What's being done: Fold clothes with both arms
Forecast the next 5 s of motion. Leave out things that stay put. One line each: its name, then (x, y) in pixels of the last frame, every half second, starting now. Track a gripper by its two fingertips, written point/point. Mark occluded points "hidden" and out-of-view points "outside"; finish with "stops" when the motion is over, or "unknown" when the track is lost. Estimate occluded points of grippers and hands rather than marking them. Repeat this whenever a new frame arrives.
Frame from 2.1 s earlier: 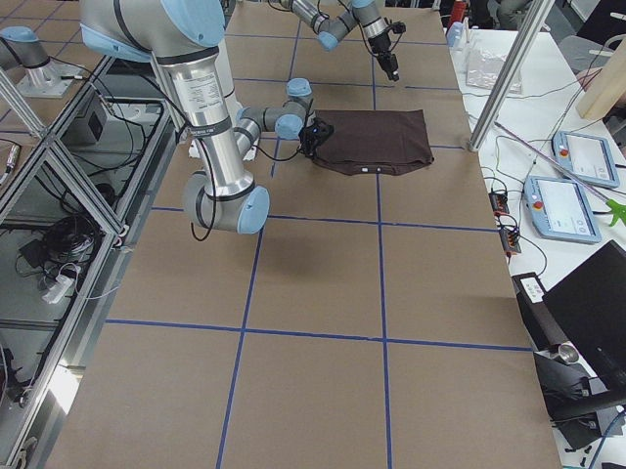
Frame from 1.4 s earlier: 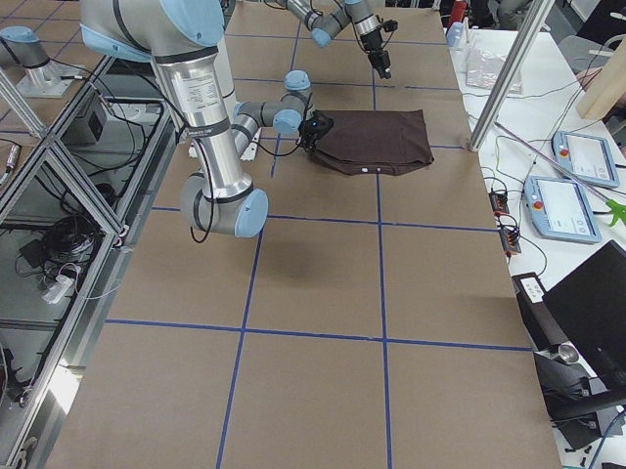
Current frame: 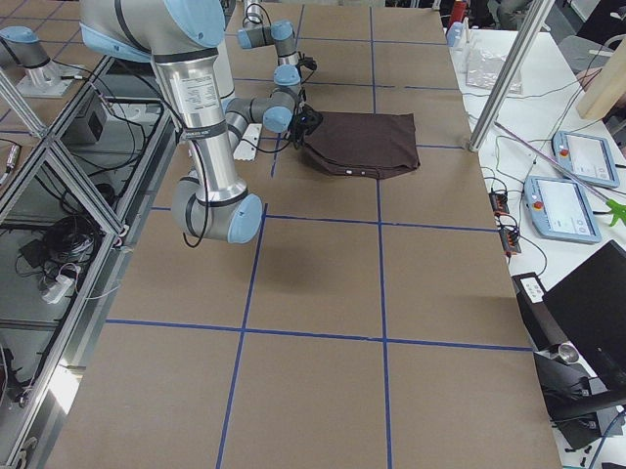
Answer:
robot's left gripper: (297, 107)/(303, 111) (298, 108)/(303, 113) (298, 110)/(303, 114) (299, 112)/(302, 115) (298, 104)/(298, 104) (317, 85)/(317, 85) (352, 86)/(353, 86) (388, 104)/(388, 104) (407, 96)/(414, 98) (395, 71)/(398, 74) (393, 23)/(389, 28)
robot's right gripper: (301, 143)/(300, 143) (300, 142)/(300, 142) (300, 141)/(300, 142) (300, 141)/(299, 142) (292, 137)/(291, 138) (300, 133)/(300, 133) (342, 134)/(341, 135) (386, 151)/(386, 152) (420, 148)/(414, 157) (420, 170)/(411, 191) (421, 227)/(424, 253)

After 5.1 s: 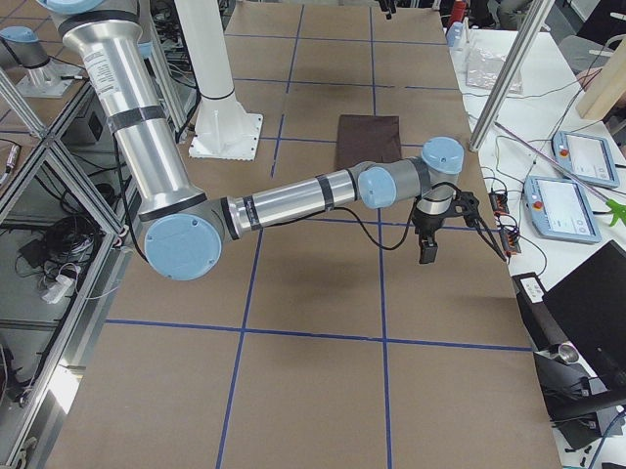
robot's left gripper: (392, 14)/(388, 20) outside/(378, 5) outside/(377, 2) outside/(373, 2) outside/(373, 0) outside outside outside outside outside outside
robot's right gripper: (418, 234)/(423, 262) (399, 248)/(403, 279) (400, 246)/(405, 277) (398, 246)/(403, 276) (400, 245)/(405, 276) (402, 242)/(408, 273) (400, 244)/(405, 275) (400, 240)/(406, 271) (396, 229)/(403, 259) (388, 247)/(393, 277) (382, 258)/(385, 289)

